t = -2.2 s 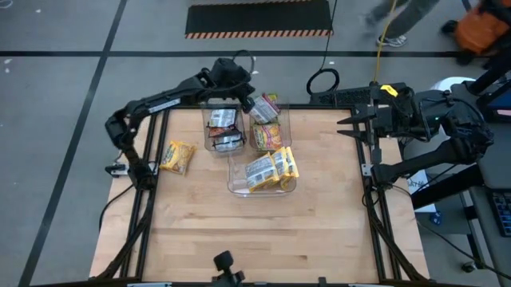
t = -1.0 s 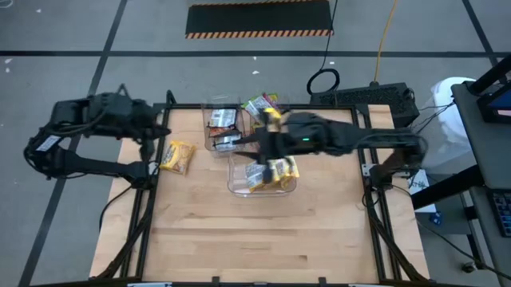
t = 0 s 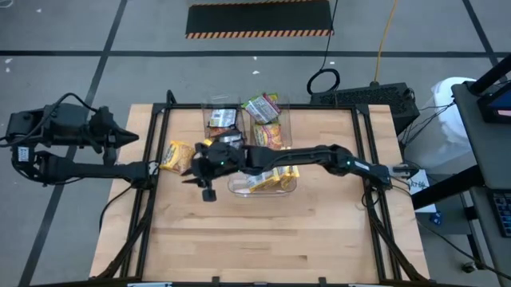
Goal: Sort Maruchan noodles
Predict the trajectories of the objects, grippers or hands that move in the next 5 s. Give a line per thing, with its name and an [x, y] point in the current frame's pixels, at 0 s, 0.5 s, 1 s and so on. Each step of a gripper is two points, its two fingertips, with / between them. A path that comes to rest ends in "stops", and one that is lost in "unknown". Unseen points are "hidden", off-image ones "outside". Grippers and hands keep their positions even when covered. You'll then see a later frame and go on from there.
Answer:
yellow noodle packet: [177, 157] [177, 157] [177, 157] [177, 157] [177, 157] [177, 157] [179, 161] [185, 174] [190, 187] stops
robot's left gripper: [140, 137]/[140, 138] [141, 141]/[142, 142] [157, 160]/[158, 162] [173, 162]/[174, 163] [176, 157]/[177, 158] [176, 154]/[177, 155] [178, 157]/[178, 158] [183, 170]/[184, 171] [197, 190]/[197, 190] [198, 184]/[198, 185] [185, 171]/[185, 172]
robot's right gripper: [183, 181]/[182, 175] [181, 186]/[180, 180] [193, 176]/[191, 170] [203, 167]/[201, 161] [206, 168]/[204, 162] [207, 169]/[205, 163] [207, 169]/[206, 163] [207, 170]/[206, 163] [207, 170]/[206, 163] [207, 170]/[206, 164] [197, 175]/[196, 168]

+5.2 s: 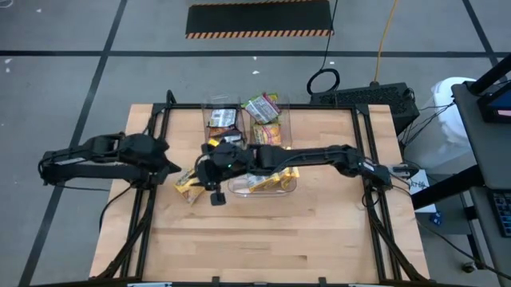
clear container of yellow packets: [262, 174] [262, 174] [262, 174] [262, 174] [262, 174] [265, 173] [269, 173] [270, 173] stops
robot's left gripper: [180, 170]/[181, 170] [164, 171]/[164, 171] [162, 170]/[162, 171] [161, 171]/[161, 172] [161, 171]/[161, 172] [161, 171]/[162, 172] [161, 171]/[162, 172] [161, 171]/[162, 172] [161, 171]/[162, 172] [156, 179]/[157, 180] [159, 181]/[160, 182]
robot's right gripper: [190, 183]/[190, 177] [187, 195]/[187, 190] [182, 218]/[181, 213] [191, 223]/[189, 218] [200, 216]/[198, 213] [199, 199]/[198, 195] [199, 188]/[198, 184] [198, 191]/[197, 187] [198, 187]/[198, 185] [185, 180]/[185, 180] [182, 166]/[182, 166]

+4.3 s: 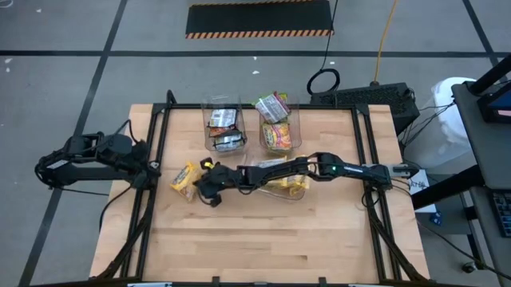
yellow noodle packet: [188, 181] [188, 182] [188, 183] [188, 183] [188, 183] [188, 183] [191, 189] [200, 205] [203, 208] stops
robot's left gripper: [160, 174]/[161, 175] [158, 180]/[158, 181] [161, 181]/[161, 182] [176, 181]/[177, 182] [181, 180]/[182, 180] [185, 179]/[186, 180] [183, 183]/[184, 184] [193, 204]/[194, 204] [199, 213]/[200, 214] [188, 197]/[189, 197] [182, 198]/[182, 199]
robot's right gripper: [193, 183]/[193, 183] [182, 171]/[182, 171] [184, 166]/[184, 166] [185, 170]/[185, 170] [187, 175]/[187, 175] [190, 177]/[190, 177] [191, 179]/[191, 179] [195, 175]/[195, 175] [200, 176]/[200, 176] [201, 181]/[201, 181] [189, 192]/[189, 192]

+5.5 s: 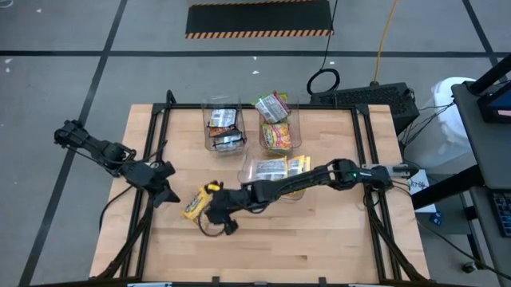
robot's right gripper: [203, 214]/[203, 214] [207, 220]/[205, 217] [209, 227]/[205, 222] [211, 216]/[208, 212] [208, 207]/[206, 202] [210, 206]/[208, 200] [211, 207]/[209, 201] [212, 200]/[210, 195] [216, 203]/[214, 198] [214, 201]/[214, 201] [211, 200]/[211, 200]

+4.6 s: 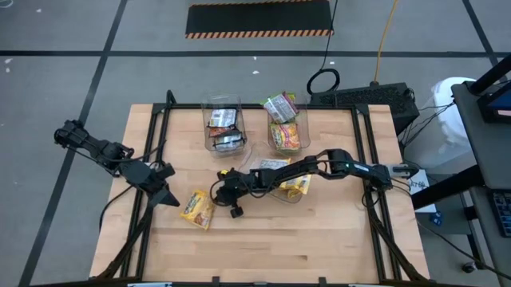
yellow noodle packet: [199, 209] [200, 208] [205, 199] [209, 191] [213, 182] [233, 163] [250, 149] [256, 151] [259, 151] [261, 151] [264, 149]
robot's right gripper: [213, 201]/[213, 201] [211, 201]/[211, 201] [210, 197]/[210, 197] [211, 192]/[211, 192] [213, 175]/[213, 175] [235, 151]/[235, 151] [249, 145]/[249, 145] [262, 147]/[262, 147] [271, 148]/[271, 148] [270, 146]/[270, 146] [269, 142]/[269, 142]

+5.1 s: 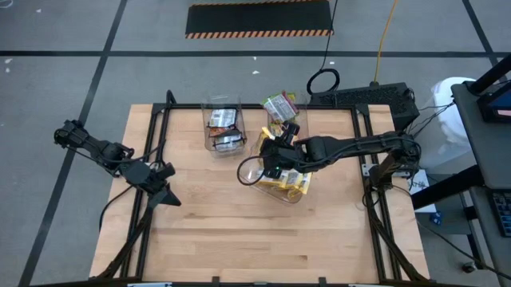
yellow noodle packet: [264, 148] [262, 159] [260, 160] [259, 165] stops
robot's left gripper: [180, 204]/[180, 205] [180, 204]/[180, 205] [180, 204]/[180, 205] [180, 204]/[180, 205] [180, 204]/[180, 205] [180, 204]/[180, 205] [183, 200]/[183, 201] [199, 188]/[199, 189] [222, 170]/[222, 171] [232, 159]/[233, 160] [236, 151]/[236, 151]
robot's right gripper: [269, 142]/[269, 142] [265, 152]/[265, 152] [263, 150]/[263, 150] [261, 158]/[261, 158] [263, 168]/[263, 168] [258, 167]/[258, 165] [259, 166]/[260, 160] [293, 161]/[295, 156] [313, 171]/[313, 171] [321, 176]/[321, 176] [310, 182]/[310, 182]

